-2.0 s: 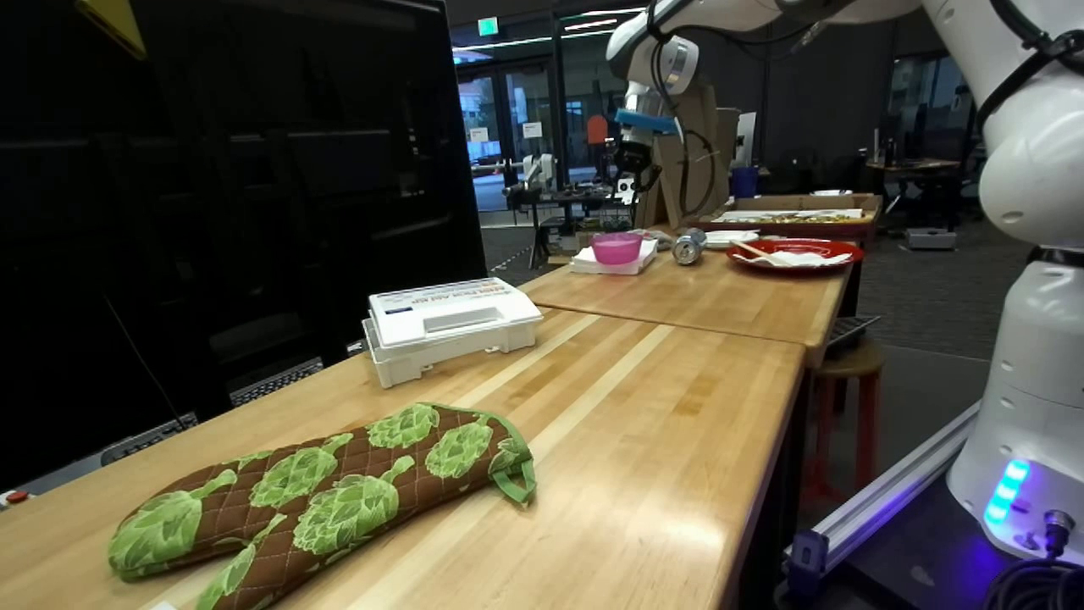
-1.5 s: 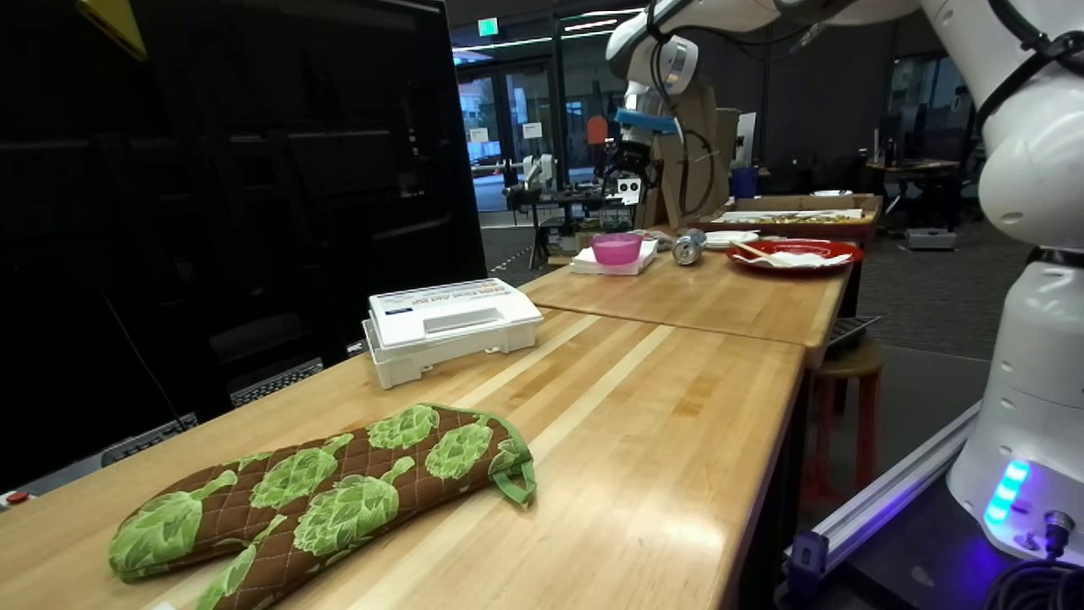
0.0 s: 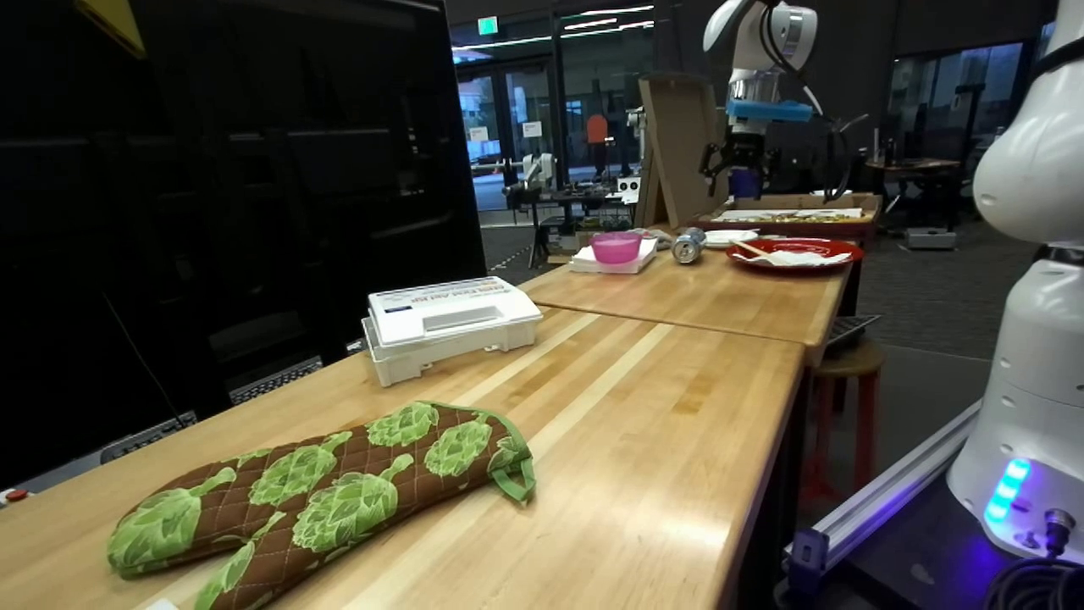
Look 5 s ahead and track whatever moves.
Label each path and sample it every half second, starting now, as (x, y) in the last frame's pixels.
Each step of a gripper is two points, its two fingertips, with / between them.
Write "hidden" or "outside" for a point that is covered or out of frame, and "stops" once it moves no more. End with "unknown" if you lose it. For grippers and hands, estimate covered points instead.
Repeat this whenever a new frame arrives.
gripper: (755, 202)/(713, 199) (744, 215)/(699, 209) (756, 214)/(712, 209) (762, 229)/(720, 222) (777, 232)/(737, 232) (779, 231)/(740, 231) (778, 226)/(743, 229) (783, 225)/(752, 230) (780, 215)/(751, 222) (764, 222)/(735, 233) (774, 232)/(743, 243)

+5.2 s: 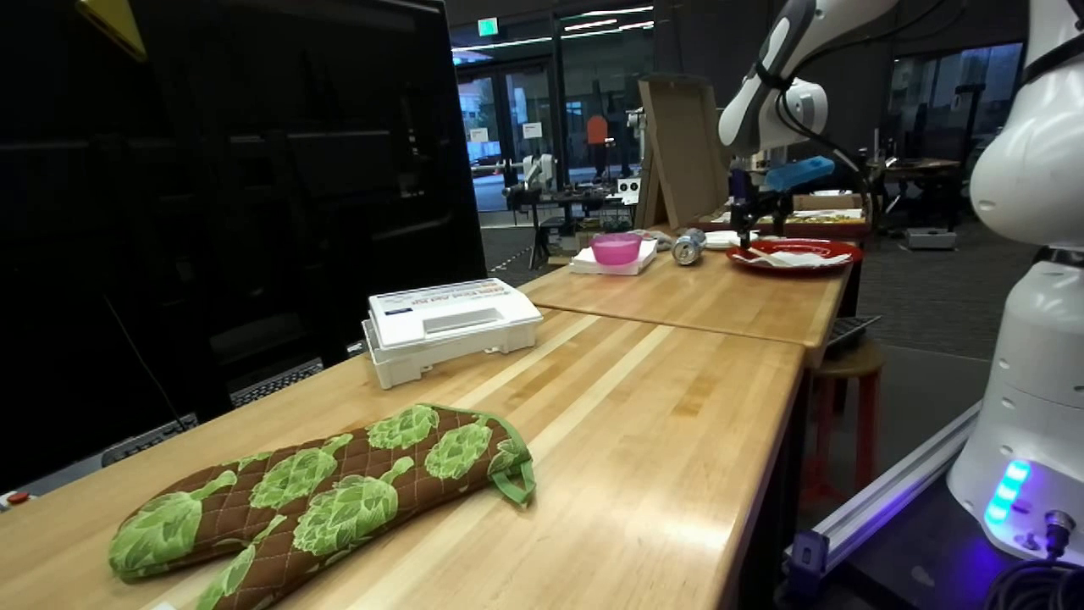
wooden chopsticks: (755, 252) (755, 252) (755, 252) (756, 252) (759, 252) (761, 252) (762, 252) (768, 248) (776, 247) (787, 235) (782, 243)
gripper: (777, 236)/(747, 248) (780, 242)/(752, 252) (778, 243)/(748, 252) (775, 246)/(748, 254) (775, 249)/(751, 256) (767, 255)/(759, 257) (766, 254)/(761, 256) (767, 250)/(763, 251) (770, 246)/(765, 248) (782, 237)/(779, 240) (789, 226)/(786, 230)

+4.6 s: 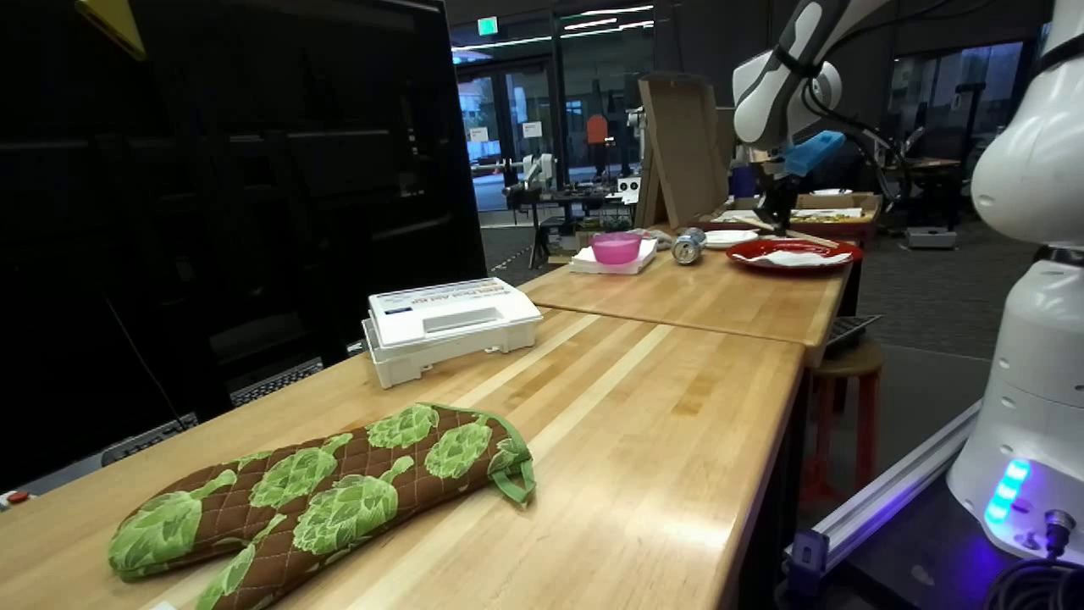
wooden chopsticks: (789, 232) (781, 246) (772, 259) (762, 268) (753, 277) (744, 285) stops
gripper: (786, 232)/(782, 235) (785, 229)/(782, 233) (761, 253)/(758, 257) (751, 268)/(748, 272) (746, 272)/(742, 277) (749, 263)/(736, 282) (754, 245)/(732, 268) (768, 238)/(740, 257) (780, 248)/(751, 266) (780, 255)/(756, 268) (770, 260)/(762, 264)

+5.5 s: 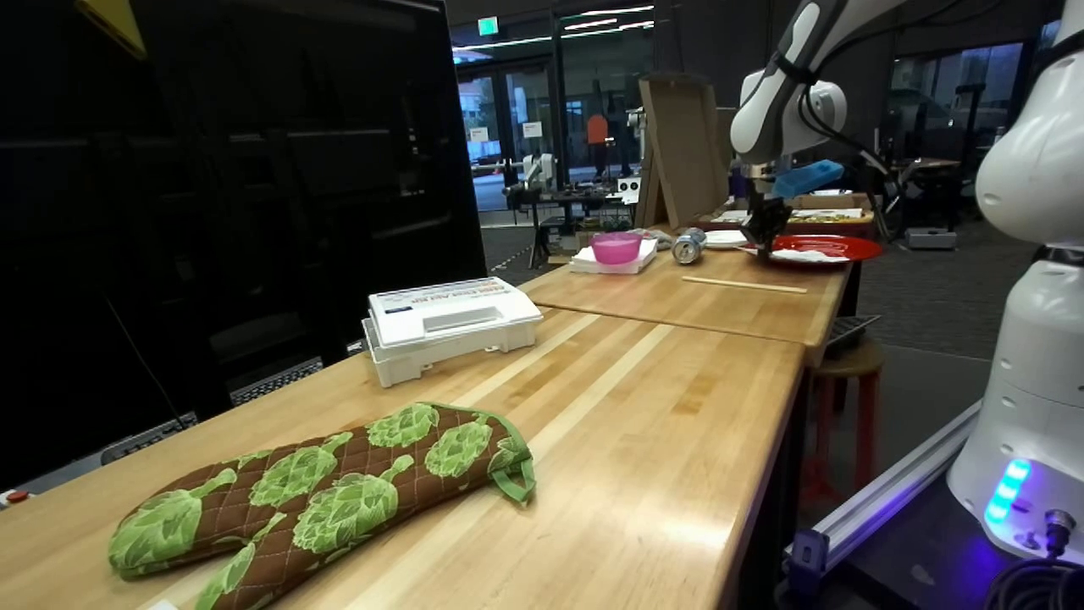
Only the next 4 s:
white paper napkin: (796, 256) (793, 256) (779, 251) (761, 244) (746, 248) (736, 259) (732, 269) (732, 281) (732, 281)
gripper: (766, 258)/(764, 259) (764, 257)/(763, 257) (758, 246)/(757, 247) (751, 233)/(750, 234) (734, 241)/(734, 241) (724, 249)/(724, 249) (721, 251)/(720, 255) (723, 241)/(717, 260) (740, 215)/(719, 241)

